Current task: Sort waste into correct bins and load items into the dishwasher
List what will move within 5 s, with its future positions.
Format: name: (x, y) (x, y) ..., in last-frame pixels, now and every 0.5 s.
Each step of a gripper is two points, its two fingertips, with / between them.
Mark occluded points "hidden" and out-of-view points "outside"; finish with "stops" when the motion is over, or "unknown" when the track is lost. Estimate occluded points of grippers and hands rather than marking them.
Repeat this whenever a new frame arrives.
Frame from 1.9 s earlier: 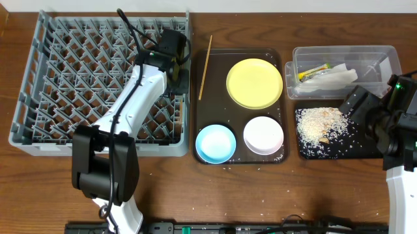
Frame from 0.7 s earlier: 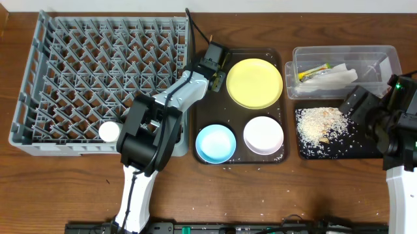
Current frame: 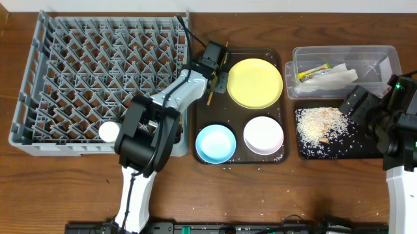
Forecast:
wooden chopstick: (218, 73) (192, 59) (188, 70) (184, 80) (180, 91) (180, 91) (180, 91) (180, 91) (180, 91) (180, 91) hidden
pale pink bowl: (263, 135) (263, 135) (263, 135) (263, 135) (263, 135) (263, 135) (239, 119) (198, 92) (161, 82) (135, 79) (149, 90)
robot's left gripper: (215, 80)/(217, 80) (189, 69)/(190, 69) (177, 89)/(179, 89) (172, 75)/(181, 76) (230, 102)/(250, 110) (238, 116)/(256, 126) (255, 128)/(256, 128) (201, 93)/(202, 93) (112, 68)/(113, 68) (128, 71)/(129, 72) (150, 83)/(163, 90)

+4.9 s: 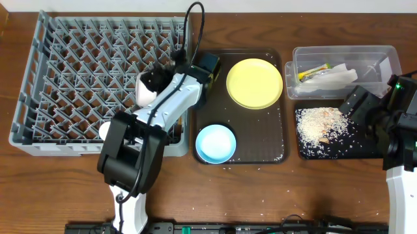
pale pink bowl: (148, 90) (154, 93) (155, 92) (159, 90) (160, 90) (160, 90) (160, 90) (160, 90) (160, 90) hidden hidden
light blue bowl: (216, 144) (216, 144) (216, 144) (216, 144) (217, 143) (221, 141) (230, 140) (240, 140) (237, 130) (183, 92) (144, 86)
robot's left gripper: (142, 77)/(154, 84) (159, 79)/(161, 79) (145, 91)/(146, 90) (162, 82)/(163, 81) (172, 88)/(181, 88) (227, 137)/(228, 138) (260, 139)/(268, 141) (219, 127)/(231, 131) (232, 136)/(233, 137) (145, 82)/(146, 82) (75, 78)/(76, 78)

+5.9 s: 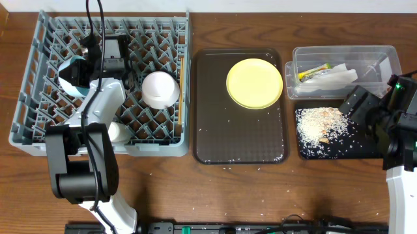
light blue bowl: (74, 76) (80, 75) (86, 74) (92, 73) (97, 86) hidden (104, 87) (106, 89) (107, 89) stops
robot's left gripper: (62, 75)/(63, 75) (60, 71)/(61, 72) (73, 68)/(74, 69) (92, 69)/(97, 72) (96, 74)/(107, 80) (93, 70)/(95, 70) (100, 81)/(101, 80) (119, 86)/(120, 85) (96, 86)/(97, 85) (103, 91)/(104, 91) (104, 89)/(105, 89)

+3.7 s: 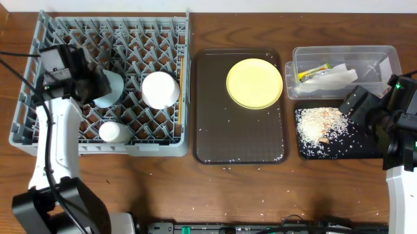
yellow plate: (254, 83) (254, 83) (254, 83) (254, 83) (254, 83) (254, 83) (254, 83) (248, 88) (242, 94) (236, 81) (199, 95)
robot's left gripper: (102, 83)/(103, 82) (98, 90)/(99, 89) (96, 86)/(97, 86) (110, 90)/(111, 90) (103, 93)/(116, 89) (118, 98)/(140, 95) (127, 102)/(149, 99) (124, 113)/(146, 110) (122, 112)/(146, 108) (161, 93)/(182, 97) (195, 98)/(198, 99)
robot's right gripper: (349, 96)/(381, 116) (349, 96)/(381, 116) (349, 96)/(381, 116) (349, 96)/(381, 116) (349, 96)/(381, 116) (348, 85)/(377, 107) (248, 107)/(267, 108) (249, 100)/(263, 112) (262, 113)/(262, 113) (268, 77)/(268, 77) (236, 86)/(237, 86)

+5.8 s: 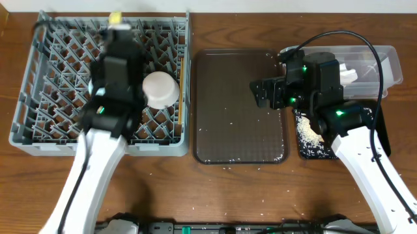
yellow plate: (115, 48) (124, 41) hidden (139, 58) stops
robot's left gripper: (108, 52)/(112, 52) (116, 42)/(119, 43) (120, 43)/(129, 46) (115, 49)/(144, 53) (117, 87)/(154, 88) (107, 101)/(147, 104) (107, 101)/(147, 104) (107, 101)/(147, 104) (107, 101)/(147, 104) (107, 101)/(147, 104) (100, 117)/(141, 119)
robot's right gripper: (251, 85)/(280, 80) (252, 90)/(281, 85) (252, 90)/(281, 86) (252, 93)/(282, 89) (264, 89)/(297, 82) (273, 110)/(307, 103) (312, 89)/(357, 83) (310, 137)/(349, 136) (300, 135)/(335, 132) stops

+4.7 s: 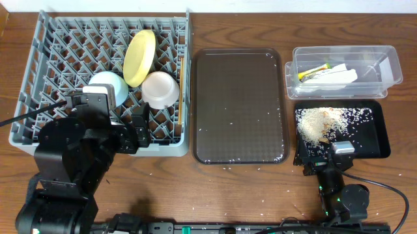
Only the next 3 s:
robot's left gripper: (107, 101)/(147, 104) (98, 131)/(137, 131) (103, 135)/(139, 134) (114, 136)/(145, 133) stops

